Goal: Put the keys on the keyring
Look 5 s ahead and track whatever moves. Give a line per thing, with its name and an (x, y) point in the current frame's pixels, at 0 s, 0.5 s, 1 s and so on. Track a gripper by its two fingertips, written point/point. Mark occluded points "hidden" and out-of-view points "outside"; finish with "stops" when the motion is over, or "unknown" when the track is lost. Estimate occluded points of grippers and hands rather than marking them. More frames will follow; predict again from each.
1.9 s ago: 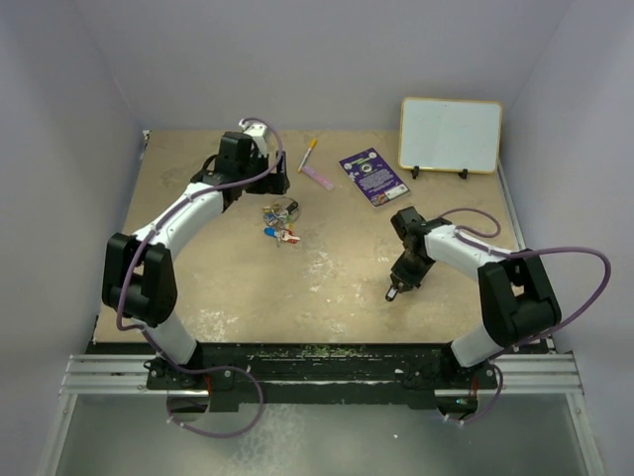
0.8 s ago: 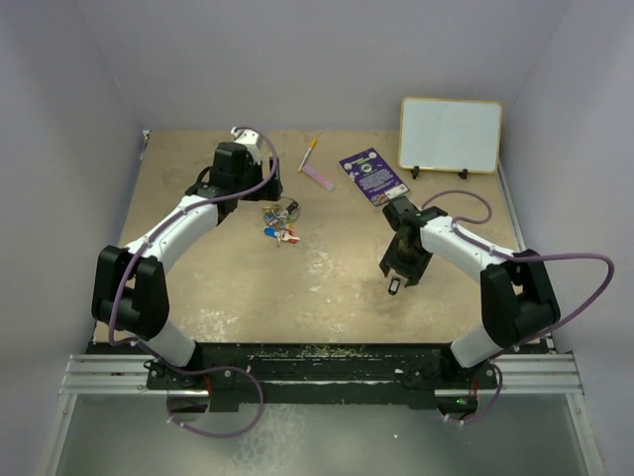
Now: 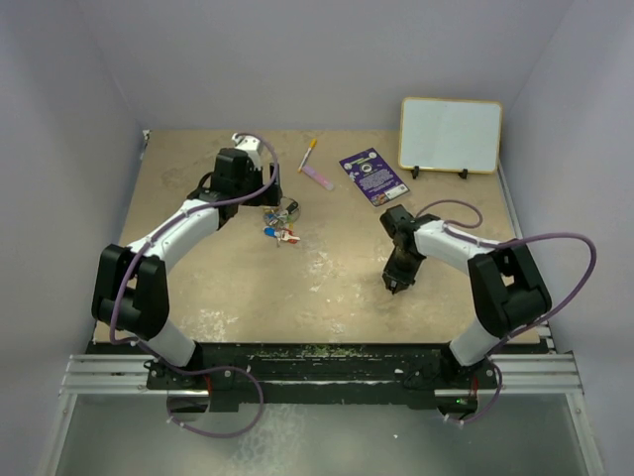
key with black tag: (394, 286) (344, 265) (299, 247) hidden hidden hidden hidden hidden hidden hidden hidden
robot's left gripper: (250, 191)/(281, 193) (249, 190)/(280, 193) (269, 207)/(297, 213) (288, 217)/(316, 224) (288, 237)/(311, 240) (292, 233)/(310, 234) (294, 235)/(308, 236) (302, 232)/(307, 232) (309, 229)/(312, 230) (317, 226)/(317, 226) (327, 229)/(328, 229)
robot's right gripper: (390, 287)/(395, 289) (320, 249)/(328, 251) (342, 232)/(362, 237) (342, 241)/(357, 244) (354, 241)/(367, 245) (365, 241)/(377, 245) (373, 246)/(379, 248) (380, 245)/(381, 246) (383, 248)/(384, 248) (386, 246)/(386, 246) (390, 250)/(390, 250)

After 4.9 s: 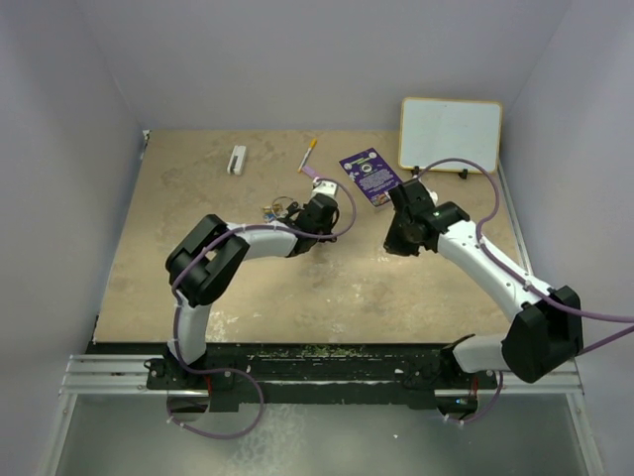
robot's left gripper: (325, 228)/(325, 228) (346, 238)/(347, 239) (338, 238)/(345, 243) (337, 229)/(348, 236) (341, 228)/(352, 235) (340, 229)/(352, 236) (341, 231)/(352, 238) (343, 233)/(348, 236) (346, 233)/(349, 235) (342, 234)/(343, 235) (292, 158)/(292, 158)
robot's right gripper: (390, 249)/(390, 249) (393, 251)/(393, 251) (394, 253)/(394, 253) (398, 256)/(399, 256) (400, 255)/(401, 255) (402, 254)/(403, 255) (406, 252)/(407, 252) (406, 251)/(407, 251) (407, 250)/(407, 251) (408, 245)/(408, 245) (369, 177)/(376, 178)

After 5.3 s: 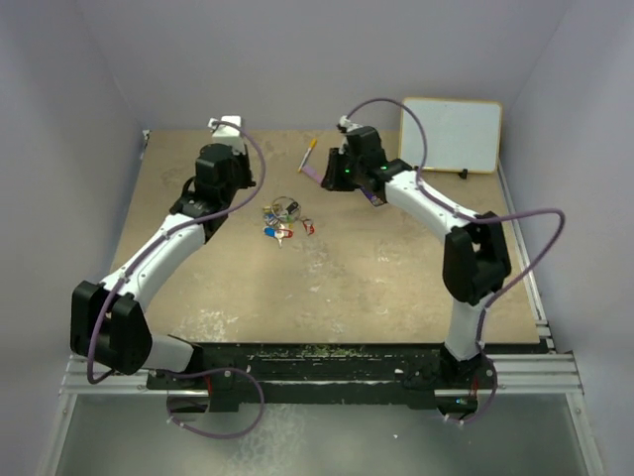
key with black tag: hidden hidden (227, 189) (230, 194) (235, 200) (240, 202) stops
keyring with colourful tagged keys: (284, 220) (284, 220) (284, 221) (287, 225) (308, 249) (320, 264) (320, 264) (320, 264) (331, 267) (364, 275) (364, 275)
robot's left gripper: (248, 163)/(249, 163) (218, 172)/(218, 172) (223, 174)/(223, 174) (227, 181)/(227, 181) (231, 187)/(232, 187) (237, 191)/(237, 191) stops
robot's right gripper: (322, 185)/(328, 185) (276, 201)/(282, 200) (282, 216)/(287, 216) (296, 233)/(302, 232) (344, 281)/(352, 281) (338, 236)/(346, 237) (305, 240)/(311, 238) (304, 248)/(308, 246) (318, 258)/(322, 257) (363, 250)/(369, 252) (347, 237)/(352, 237)

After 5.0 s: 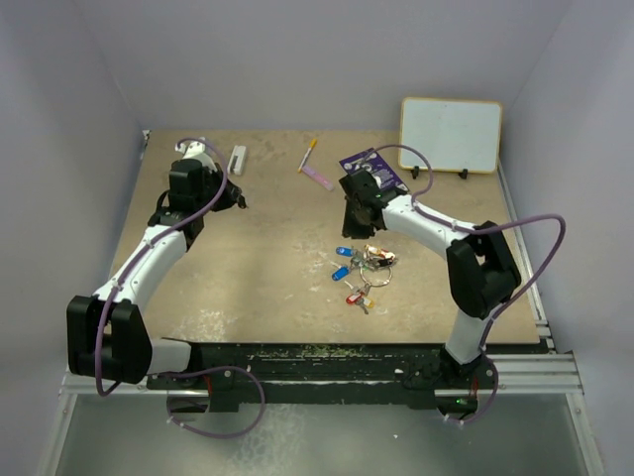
robot's right gripper: (346, 235)/(352, 236) (344, 253)/(348, 254) (319, 277)/(324, 276) (331, 254)/(338, 254) (363, 263)/(370, 264) (368, 267)/(375, 268) (372, 263)/(379, 264) (371, 259)/(377, 260) (368, 257)/(372, 257) (366, 262)/(370, 262) (363, 263)/(366, 263)

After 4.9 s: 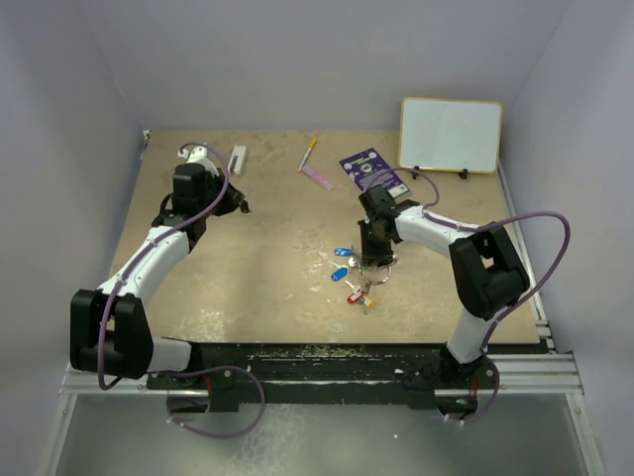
key with black tag: (245, 206) (245, 206) (245, 206) (246, 206) (247, 206) (250, 206) (253, 205) (258, 202) (262, 201) (261, 200) (253, 193)
keyring with colourful tagged keys: (364, 275) (362, 275) (361, 276) (359, 278) (358, 279) (356, 287) (353, 297) (344, 299) (327, 277) (355, 285) (362, 288)
robot's left gripper: (242, 195)/(242, 194) (242, 194)/(242, 194) (243, 194)/(243, 194) (243, 195)/(244, 194) (244, 195)/(245, 195) (248, 195)/(248, 194) (251, 194)/(251, 193) (255, 190)/(255, 190) (260, 188)/(260, 188) (261, 191)/(261, 191) (254, 184)/(254, 183)
robot's right gripper: (363, 262)/(367, 262) (362, 265)/(364, 265) (358, 269)/(361, 269) (357, 273)/(358, 273) (355, 275)/(355, 275) (348, 276)/(348, 276) (346, 290)/(346, 290) (343, 280)/(343, 280) (338, 252)/(338, 252) (374, 280)/(374, 280) (359, 236)/(359, 236)

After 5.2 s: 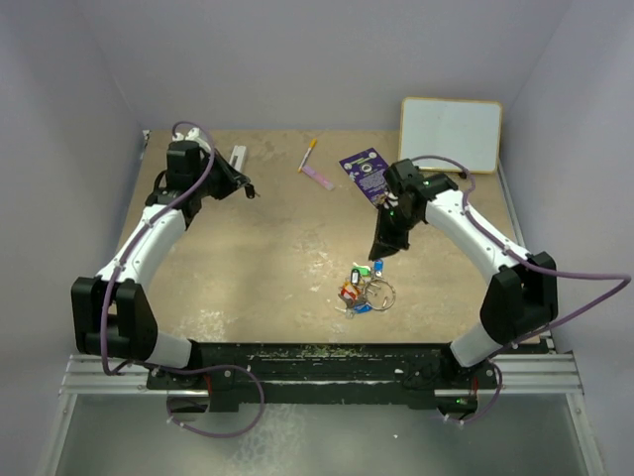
key with black tag: (251, 190) (255, 195) (259, 198) (260, 199) (260, 199) (261, 199) (261, 199) (261, 199) (262, 195) (263, 190) (279, 171)
keyring with colourful tagged keys: (365, 289) (365, 289) (365, 289) (365, 289) (365, 289) (365, 289) (366, 291) (366, 290) (365, 290) (364, 287) (361, 252)
robot's left gripper: (248, 179)/(248, 179) (252, 182)/(252, 182) (257, 187)/(257, 187) (258, 188)/(258, 188) (258, 188)/(258, 188) (258, 188)/(259, 188) (258, 188)/(259, 188) (259, 188)/(259, 188) (259, 188)/(259, 188) (259, 174)/(260, 174) (280, 159)/(280, 159)
robot's right gripper: (371, 258)/(372, 258) (388, 284)/(393, 287) (380, 290)/(386, 294) (380, 295)/(387, 299) (381, 297)/(387, 301) (382, 303)/(387, 306) (377, 308)/(380, 310) (376, 307)/(378, 308) (374, 307)/(374, 307) (383, 288)/(383, 288) (362, 220)/(362, 220)

